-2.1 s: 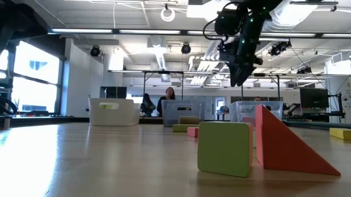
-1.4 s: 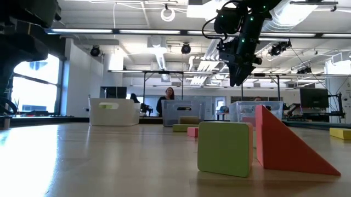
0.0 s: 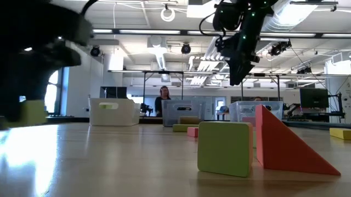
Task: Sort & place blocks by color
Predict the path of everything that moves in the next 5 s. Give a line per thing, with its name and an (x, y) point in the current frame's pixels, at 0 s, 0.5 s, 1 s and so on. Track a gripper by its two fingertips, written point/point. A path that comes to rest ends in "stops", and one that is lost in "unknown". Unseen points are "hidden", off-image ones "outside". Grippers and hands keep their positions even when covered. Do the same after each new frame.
light green block: (25, 114) (105, 79) (126, 64) (124, 79) (119, 98) (116, 105) hidden hidden hidden hidden hidden
robot's left gripper: (46, 116)/(35, 119) (111, 79)/(109, 81) (125, 64)/(126, 66) (126, 77)/(127, 79) (119, 100)/(120, 101) (117, 102)/(118, 105) (117, 100)/(119, 103) (123, 76)/(124, 79) (115, 61)/(117, 61) (107, 73)/(107, 73) (102, 78)/(100, 79)
robot's right gripper: (232, 85)/(236, 85) (235, 84)/(238, 84) (232, 81)/(236, 82) (232, 79)/(236, 82) (230, 78)/(235, 82) (229, 74)/(235, 79) (227, 71)/(234, 74) (212, 67)/(222, 73) (212, 101)/(223, 102) (209, 123)/(220, 122) (213, 133)/(220, 133)

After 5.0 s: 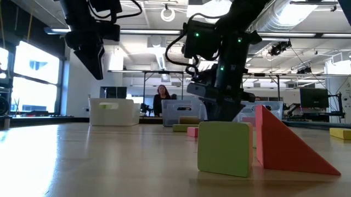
long yellow block: hidden (216, 119) (207, 102) (193, 85) (189, 82) (188, 92) (188, 99) hidden hidden hidden hidden
robot's left gripper: (102, 78)/(100, 79) (102, 78)/(101, 78) (102, 78)/(101, 78) (105, 77)/(106, 77) (107, 76)/(108, 75) (101, 75)/(98, 72) (70, 69)/(54, 61) (26, 59)/outside (4, 55)/outside outside outside
robot's right gripper: (213, 133)/(220, 133) (218, 124)/(221, 124) (207, 103)/(210, 104) (191, 84)/(193, 85) (188, 81)/(191, 81) (188, 96)/(190, 97) (188, 101)/(190, 102) (188, 102)/(192, 102) (185, 93)/(192, 94) (174, 73)/(182, 76) (165, 63)/(175, 67)

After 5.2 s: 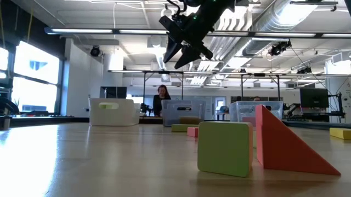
red rectangular block: hidden hidden hidden hidden hidden (16, 60) (84, 63) (132, 48) (140, 29) (146, 15) (158, 28)
robot's left gripper: outside outside outside outside outside (29, 74)/(9, 72) (87, 77)/(77, 74) (133, 61)/(126, 55) (150, 30)/(143, 21) (151, 26)/(144, 17) (157, 42)/(148, 29)
robot's right gripper: (165, 62)/(174, 67) (165, 63)/(175, 68) (166, 63)/(175, 68) (160, 55)/(169, 62) (158, 37)/(164, 48) (162, 28)/(162, 37) (160, 20)/(153, 24) (159, 20)/(150, 20) (154, 15)/(146, 16) (148, 14)/(147, 14) (158, 29)/(157, 29)

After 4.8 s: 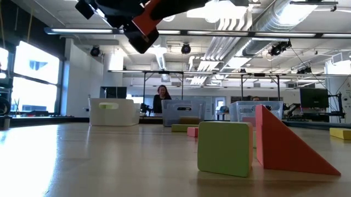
red rectangular block: (148, 18) (173, 44) (209, 76) (221, 83) (233, 90) (243, 97) (245, 101) (247, 105) (247, 111) (247, 114) (247, 114)
robot's left gripper: (154, 32)/(145, 19) (159, 50)/(149, 35) (151, 72)/(148, 69) (145, 77)/(142, 75) (137, 80)/(132, 78) (136, 82)/(131, 79) (136, 81)/(131, 79) (134, 83)/(129, 80) stops
robot's right gripper: (151, 20)/(151, 20) (174, 50)/(174, 50) (209, 79)/(209, 79) (232, 80)/(232, 79) (244, 83)/(245, 82) (242, 96)/(243, 96) (244, 97)/(245, 97) (246, 106)/(247, 106) (247, 106)/(251, 106) (252, 105)/(257, 104) (253, 96)/(258, 95)

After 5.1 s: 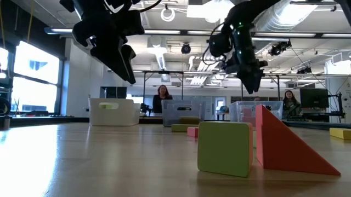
flat yellow block: (342, 134) (342, 134) (342, 134) (342, 134) (342, 134) (342, 134) (342, 134) (347, 134) (331, 129) (291, 110) (248, 82)
robot's left gripper: (134, 83)/(129, 81) (134, 83)/(129, 80) (134, 83)/(129, 80) (134, 83)/(130, 80) (133, 83)/(130, 80) (134, 83)/(132, 79) (139, 80)/(138, 75) (139, 80)/(138, 75) (139, 80)/(138, 75) (149, 73)/(156, 63) (169, 53)/(177, 40)
robot's right gripper: (252, 93)/(256, 91) (260, 83)/(262, 81) (296, 88)/(292, 87) (322, 88)/(309, 88) (342, 85)/(317, 86) outside/(337, 106) outside/(337, 125) outside/(339, 135) (343, 135)/(333, 133) (299, 116)/(293, 114) (252, 89)/(249, 86)

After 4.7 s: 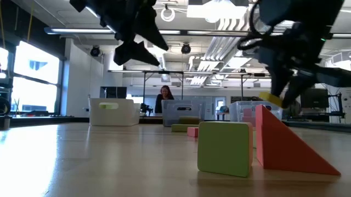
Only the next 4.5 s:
flat yellow block: (273, 100) (231, 71) (202, 53) (193, 50) (191, 51) (187, 45) (183, 37) (179, 39) (175, 47) (171, 55)
robot's left gripper: (159, 64)/(166, 52) (172, 49)/(180, 36) (176, 41)/(184, 27) (174, 44)/(183, 32) (178, 39)/(183, 33) (175, 36)/(179, 36) (180, 29)/(183, 27) (181, 28)/(182, 28) (180, 33)/(181, 33) (171, 51)/(172, 52)
robot's right gripper: (280, 106)/(275, 103) (236, 78)/(234, 75) (201, 60)/(201, 58) (197, 58)/(196, 55) (194, 59)/(194, 57) (188, 51)/(188, 50) (182, 40)/(181, 40) (182, 41)/(182, 41) (185, 44)/(184, 43) (194, 53)/(194, 49)

